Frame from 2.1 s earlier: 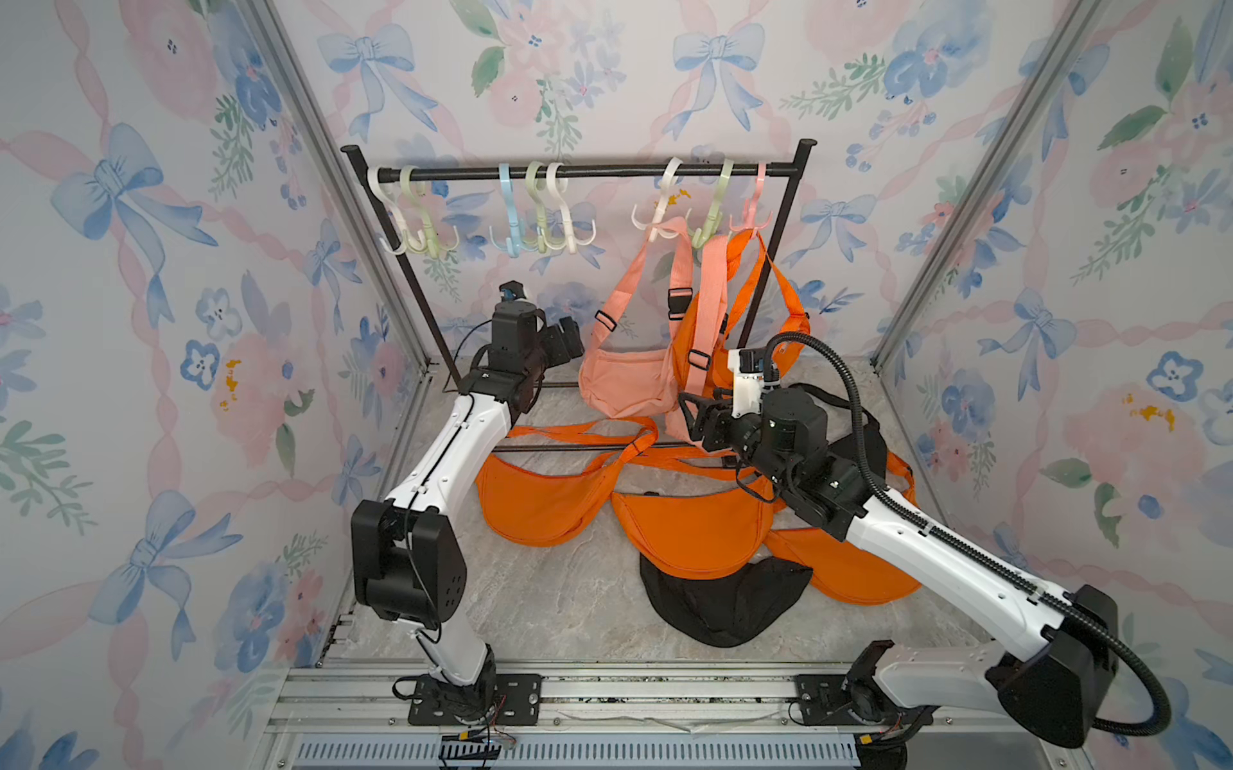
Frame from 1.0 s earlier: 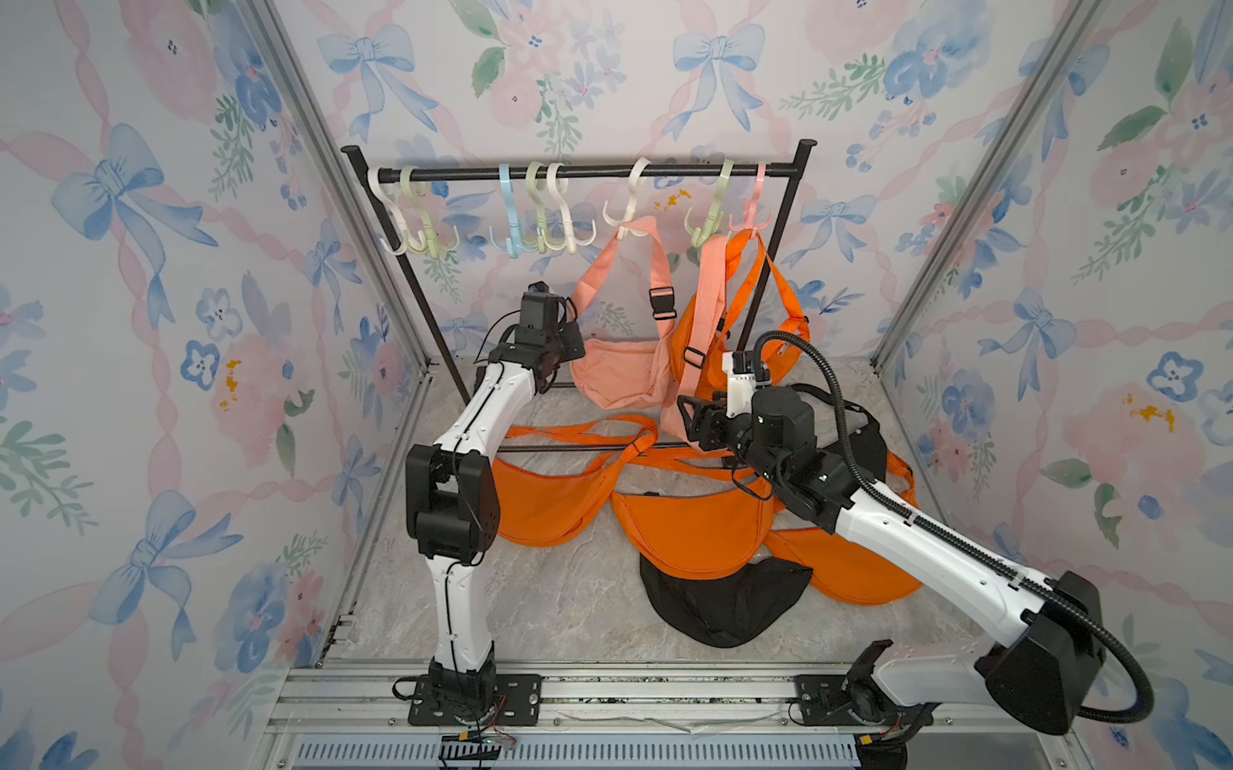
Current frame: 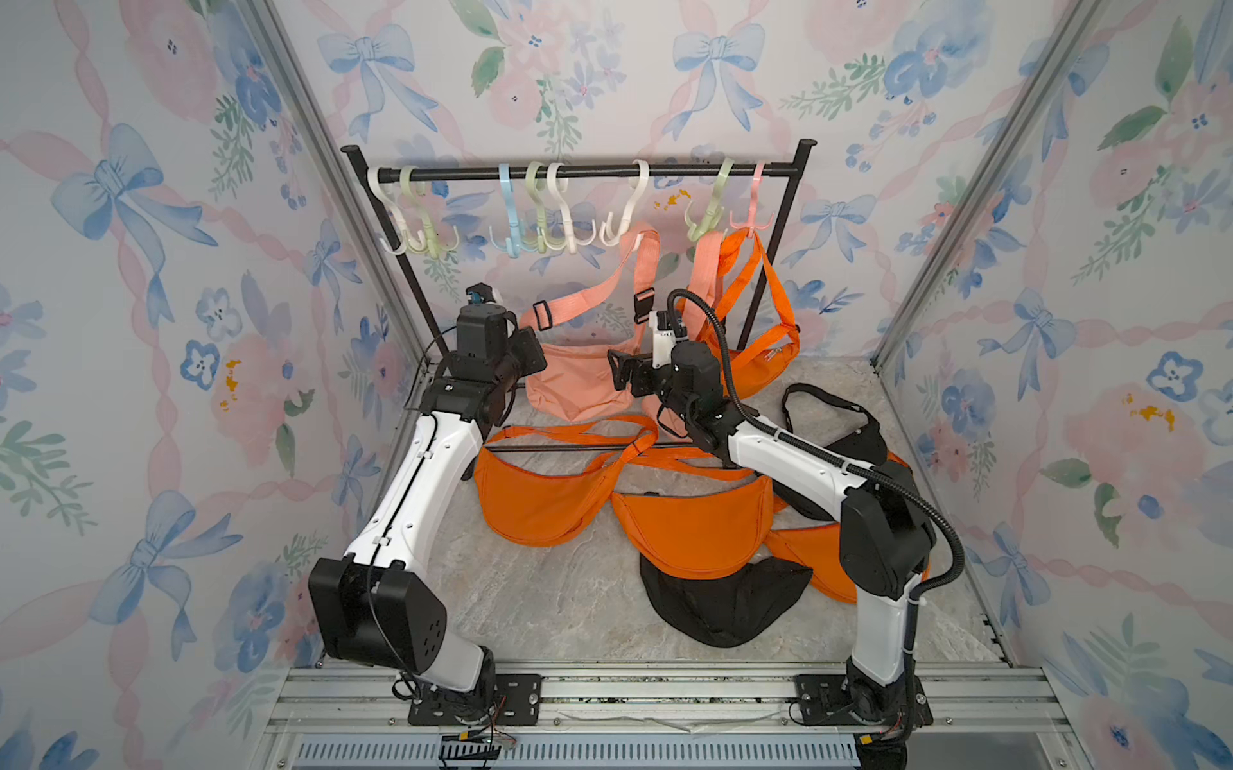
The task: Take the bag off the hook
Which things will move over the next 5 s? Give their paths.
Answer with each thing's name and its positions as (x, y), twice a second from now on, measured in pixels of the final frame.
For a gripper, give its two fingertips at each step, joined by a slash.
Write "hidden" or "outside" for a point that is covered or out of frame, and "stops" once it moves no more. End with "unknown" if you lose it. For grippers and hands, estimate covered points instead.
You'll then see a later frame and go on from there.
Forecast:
pink sling bag: (582, 366) (584, 368) (580, 391) (595, 353) (622, 321) (631, 311) (627, 301) (628, 311) (625, 306) (622, 296) (625, 417)
white plastic hook: (626, 210) (630, 210) (626, 204) (623, 209) (625, 208) (623, 210) (614, 213) (596, 214) stops
robot's left gripper: (527, 341)/(529, 340) (525, 343)/(528, 342) (522, 339)/(526, 338) (531, 336)/(533, 336) (547, 304)/(549, 303) (549, 288)/(551, 287) (536, 244)/(538, 244) (512, 251)/(515, 251) (534, 206)/(536, 205) (509, 176)/(512, 175) (448, 351)/(452, 350)
robot's right gripper: (611, 351)/(654, 345) (613, 342)/(653, 341) (630, 359)/(631, 359) (633, 297)/(635, 296) (668, 226)/(670, 226) (710, 210)/(712, 209) (708, 199)/(711, 197) (705, 246)/(707, 243) (691, 152)/(694, 150) (698, 146)/(701, 144) (718, 359)/(720, 357)

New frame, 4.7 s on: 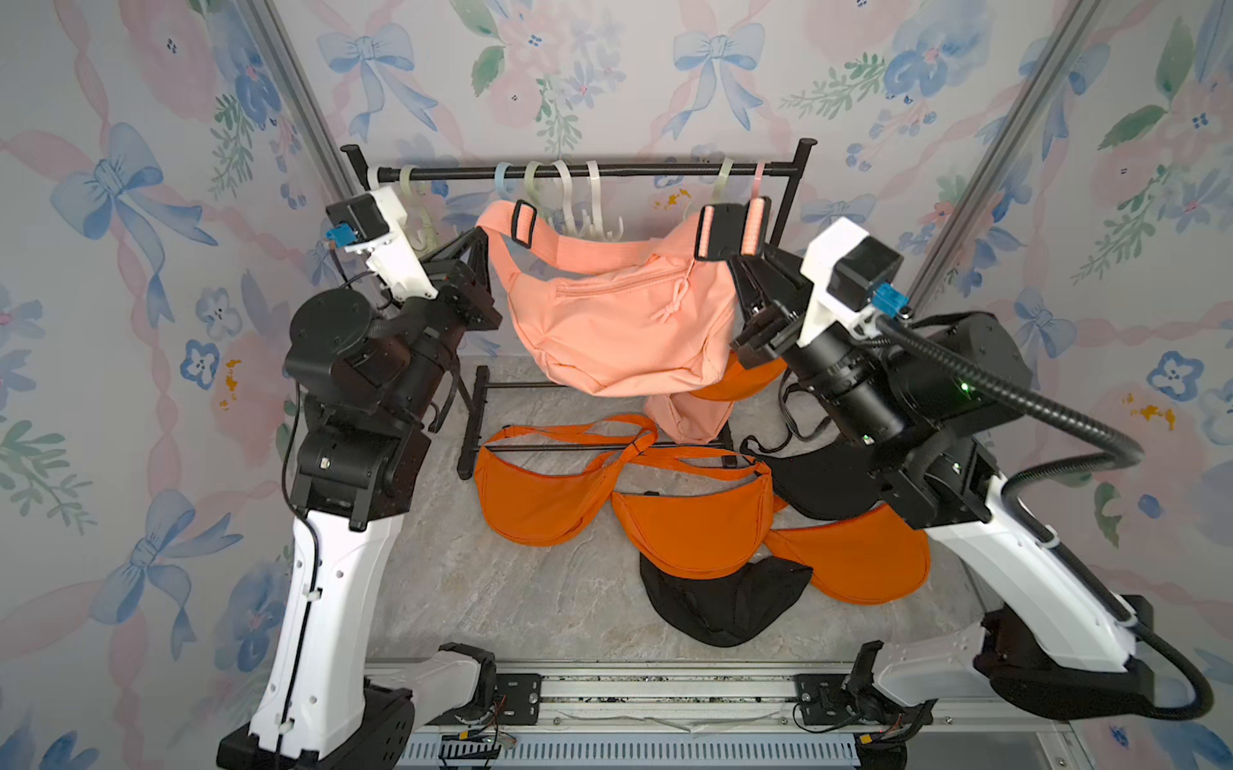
pink sling bag: (622, 308) (626, 489) (608, 572) (592, 537) (611, 521) (601, 516) (568, 519) (525, 529) stops
robot's left gripper: (481, 235)/(485, 234) (441, 404)/(446, 402) (436, 471)/(455, 454) (433, 471)/(474, 436) (496, 484)/(538, 460) (547, 543)/(568, 533) (480, 460)/(482, 458) (453, 487)/(455, 486) (433, 501)/(469, 463) (500, 424)/(553, 406) (627, 350)/(678, 353)
robot's right gripper: (722, 234)/(724, 232) (659, 428)/(661, 427) (631, 487)/(632, 486) (589, 437)/(590, 436) (687, 456)/(688, 457) (695, 463)/(696, 464) (618, 479)/(620, 478) (590, 508)/(593, 506) (600, 502)/(636, 490) (703, 409)/(745, 404) (768, 315)/(793, 316)

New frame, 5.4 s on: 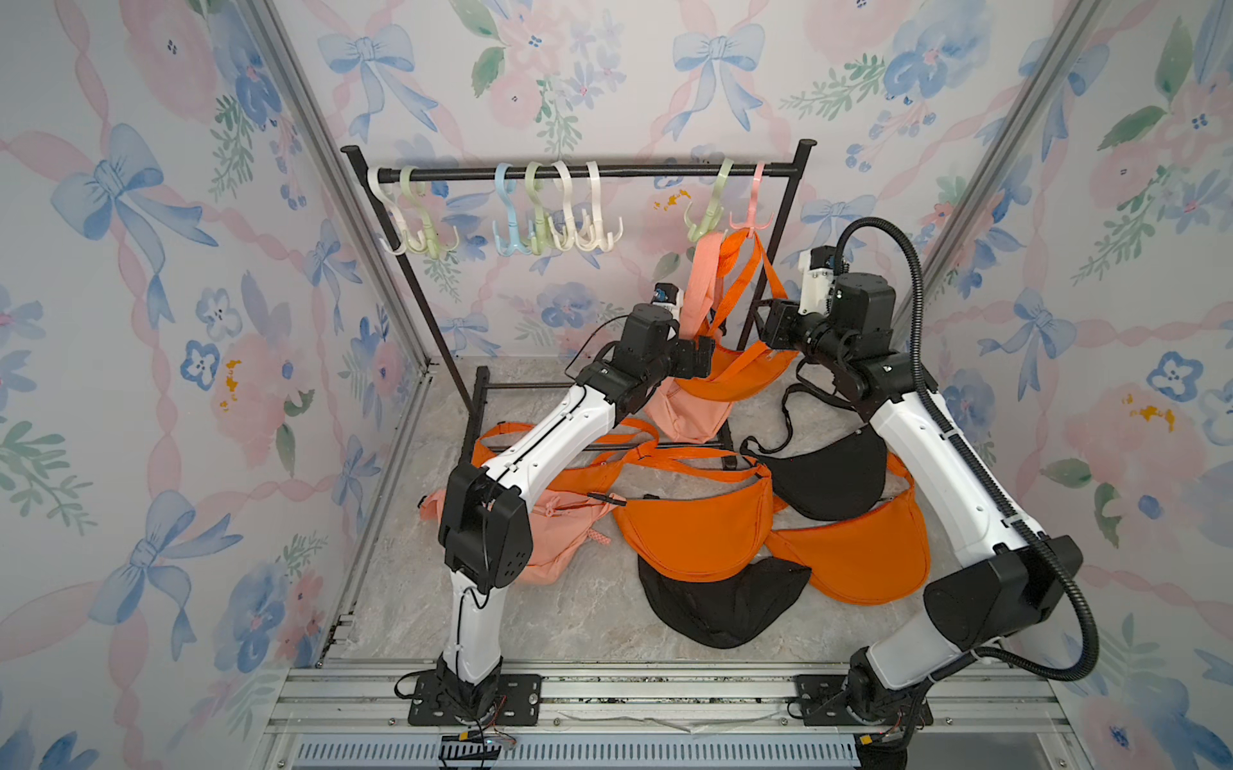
pink sling bag: (690, 381) (684, 377) (652, 373) (588, 374) (588, 369) (574, 375) (588, 360) (620, 354) (647, 475) (698, 491) (704, 481)
orange sling bag: (732, 335) (727, 335) (712, 336) (698, 338) (723, 331) stops
white plastic hook: (595, 214) (595, 214) (592, 213) (575, 210) (555, 210) stops
green plastic hook: (713, 208) (711, 205) (689, 202) (627, 203) (602, 205) (596, 206) stops
robot's left gripper: (667, 337)/(714, 342) (692, 300)/(694, 300) (623, 264)/(624, 264) (559, 249)/(561, 249) (544, 247)/(545, 247) (539, 248)/(540, 248) (545, 254)/(547, 253) (594, 257)/(596, 257) (608, 321)/(610, 321) (648, 381)/(649, 382) (639, 411)/(640, 411)
robot's right gripper: (752, 305)/(774, 307) (734, 310)/(756, 311) (686, 301)/(724, 299) (721, 278)/(767, 282) (672, 305)/(724, 295) (596, 296)/(636, 278) (604, 244)/(605, 244) (666, 214)/(667, 213) (760, 336)/(762, 335) (782, 367)/(783, 367) (754, 423)/(755, 423)

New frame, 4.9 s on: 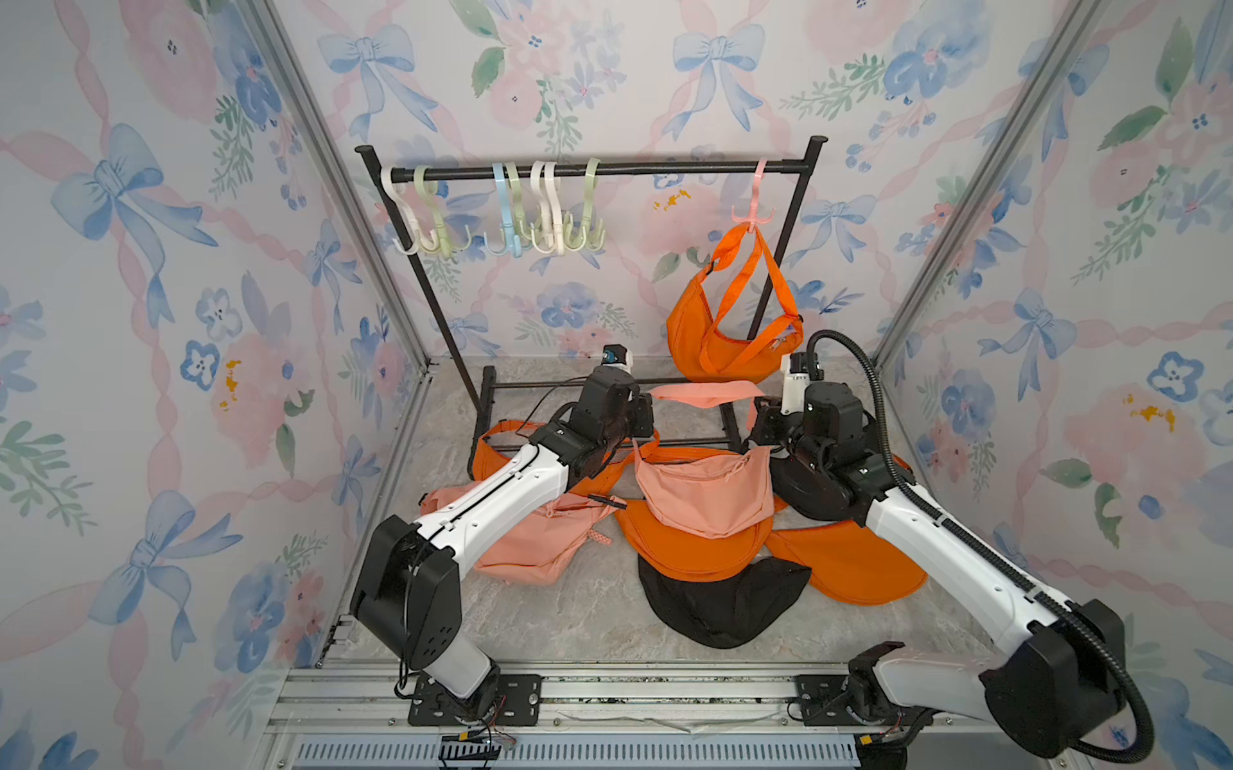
orange sling bag: (730, 327) (730, 327) (730, 327) (730, 327) (732, 327) (733, 323) (735, 295) (728, 249) (709, 252) (697, 293) (677, 341)
robot's left gripper: (641, 401)/(642, 401) (603, 436)/(641, 431) (589, 402)/(637, 391) (648, 325)/(697, 324) (676, 295)/(722, 299) (690, 292)/(692, 292) (686, 263)/(688, 263) (670, 196)/(673, 196) (662, 182)/(665, 182) (665, 219)/(668, 220) (615, 285)/(618, 286)
robot's right gripper: (759, 399)/(760, 399) (761, 453)/(766, 454) (738, 460)/(779, 459) (778, 348)/(831, 351) (767, 286)/(803, 285) (774, 284)/(776, 284) (793, 233)/(795, 233) (763, 191)/(764, 191) (762, 275)/(801, 264) (728, 282)/(781, 262) (768, 323)/(821, 309)

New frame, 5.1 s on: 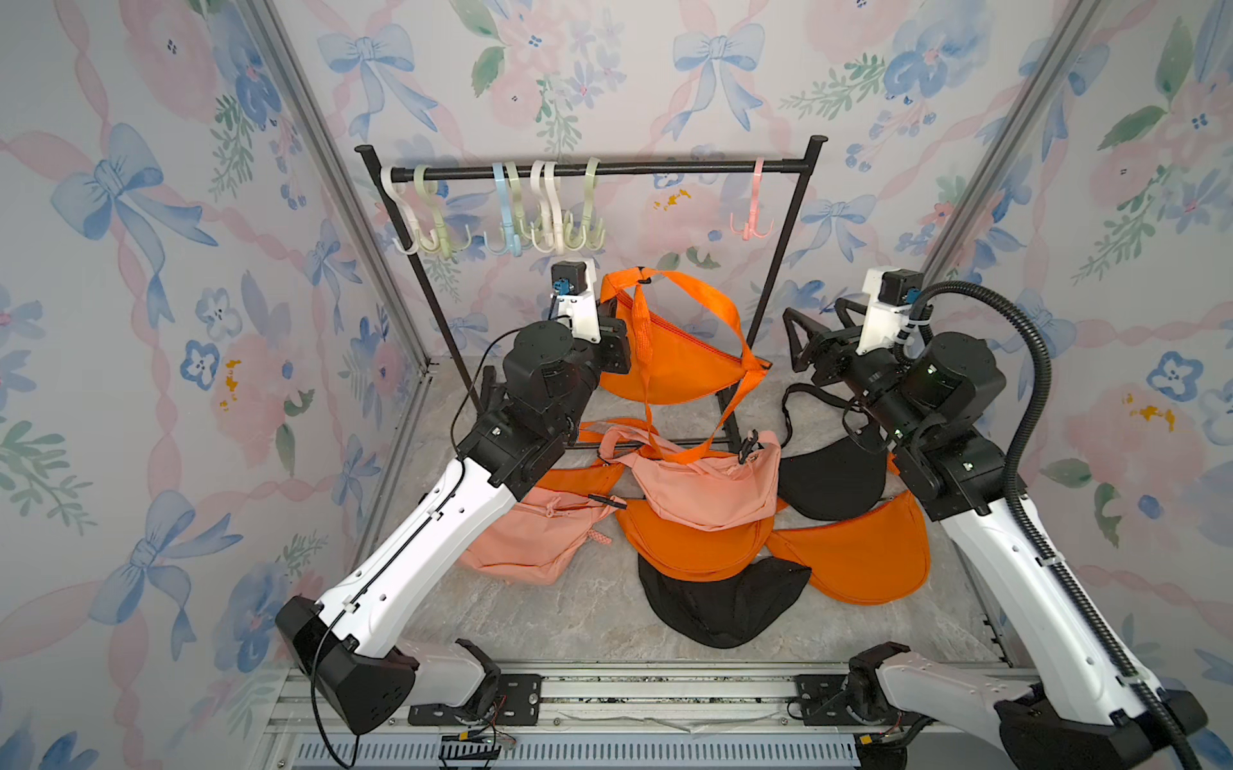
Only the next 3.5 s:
orange sling bag: (670, 354) (584, 384) (541, 436) (536, 523) (547, 584) stops
robot's left gripper: (612, 299)/(614, 299) (520, 329)/(522, 329) (481, 378)/(483, 377) (461, 482)/(463, 481) (465, 544)/(471, 540) (439, 518)/(484, 483) (480, 478)/(528, 472) (479, 476)/(526, 475)
robot's right gripper: (787, 312)/(834, 303) (692, 363)/(735, 346) (644, 434)/(682, 414) (661, 473)/(701, 444) (672, 488)/(715, 465) (795, 446)/(850, 451) (791, 480)/(839, 479) (801, 467)/(849, 473)

